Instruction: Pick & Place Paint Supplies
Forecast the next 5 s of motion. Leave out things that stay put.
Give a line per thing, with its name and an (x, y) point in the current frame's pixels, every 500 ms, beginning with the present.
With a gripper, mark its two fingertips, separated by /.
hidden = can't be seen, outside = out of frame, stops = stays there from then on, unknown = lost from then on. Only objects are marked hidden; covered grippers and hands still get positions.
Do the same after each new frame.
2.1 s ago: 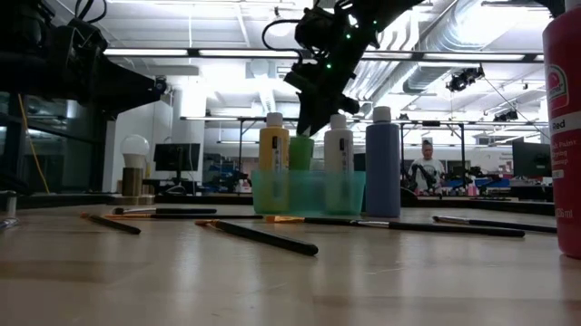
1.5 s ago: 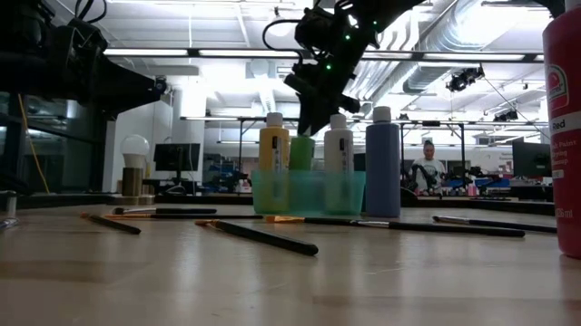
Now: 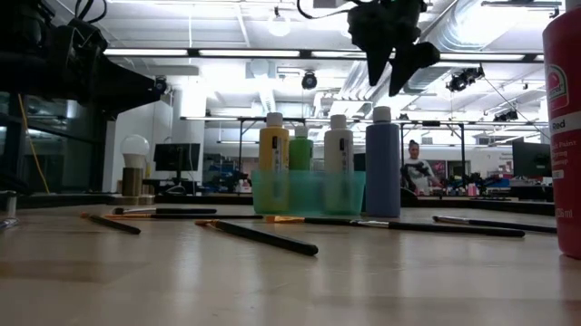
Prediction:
blue paint bottle: (382, 164) (382, 164) (382, 164) (384, 162) (390, 144) (377, 98) (345, 87) (332, 127) (331, 155) (324, 167) (322, 168)
robot's right gripper: (375, 88)/(393, 98) (373, 105)/(393, 113) (370, 119)/(390, 125) (378, 121)/(389, 124) (391, 103)/(400, 107) (384, 57)/(393, 62) (358, 56)/(366, 61) (339, 91)/(346, 95) (333, 119)/(340, 121) (324, 125)/(332, 127) (319, 122)/(330, 125)

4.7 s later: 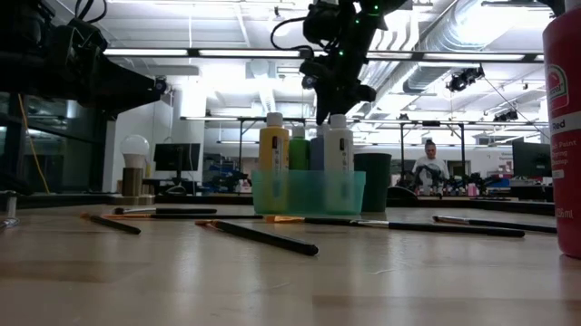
robot's right gripper: (320, 123)/(330, 126) (323, 108)/(337, 113) (379, 66)/(395, 79) (408, 51)/(432, 62) (479, 33)/(510, 43) outside outside outside outside outside outside

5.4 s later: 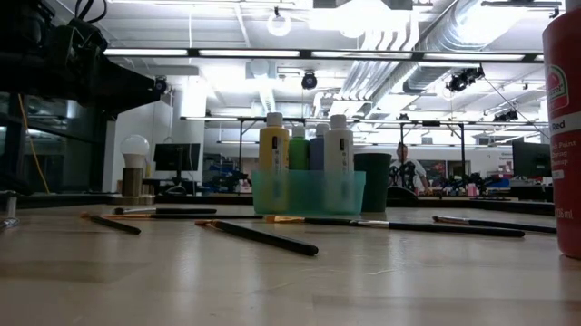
black paint bottle: hidden hidden hidden hidden hidden (420, 66) (371, 81) (322, 96) (315, 127) (310, 153) (311, 159)
robot's right gripper: outside outside outside outside outside/(578, 5) (427, 25)/(436, 32) (370, 24)/(370, 28) (343, 62)/(341, 64) (327, 101)/(326, 101) (316, 116)/(318, 117) (312, 115)/(315, 116)

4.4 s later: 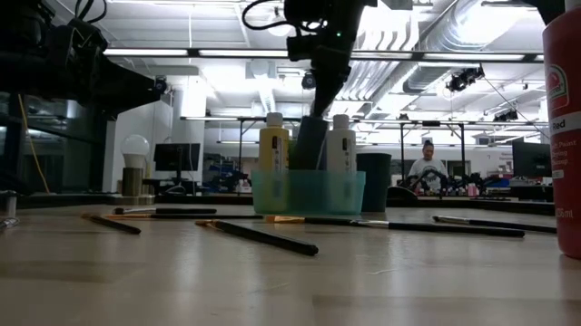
black paint bottle: (310, 151) (311, 158) (313, 164) stops
red paint bottle: (570, 131) (570, 131) (570, 131) (570, 131) (570, 131) (570, 131) (570, 131) (570, 131) (570, 131) (569, 127) (470, 80)
robot's right gripper: (318, 115)/(319, 116) (313, 115)/(315, 116) (311, 91)/(315, 94) (384, 50)/(397, 59) (462, 11)/(491, 27) outside outside outside outside outside outside

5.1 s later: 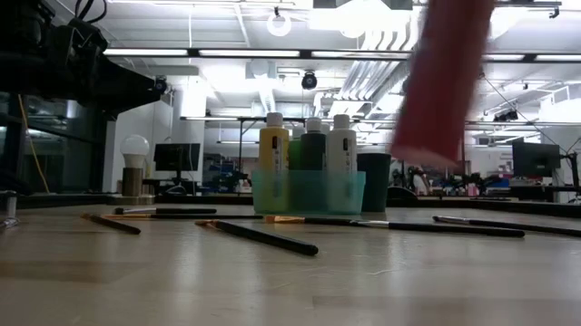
red paint bottle: (446, 69) (364, 86) (326, 109) (316, 137) (307, 153) (304, 160) (304, 163) stops
robot's right gripper: outside (354, 23)/(363, 35) (336, 55)/(343, 63) (324, 90)/(331, 96) (317, 98)/(326, 104) (315, 96)/(328, 104) (387, 85)/(404, 90) (427, 151)/(443, 154) (425, 195)/(440, 196) (427, 211)/(442, 211) (425, 224)/(438, 223)

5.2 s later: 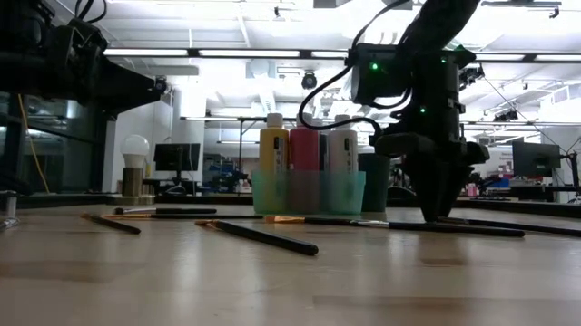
black paintbrush with dark bristles: (507, 225) (507, 225) (506, 223) (466, 177) (401, 102) (380, 116) (369, 151) hidden hidden hidden hidden
robot's right gripper: (429, 227)/(439, 226) (432, 228)/(438, 227) (435, 228)/(435, 228) (405, 156)/(405, 156) (387, 59)/(387, 59) (364, 79)/(364, 79) (361, 112)/(361, 112) (358, 117)/(366, 119) (383, 111)/(397, 117) (508, 131)/(534, 133) (566, 179)/outside

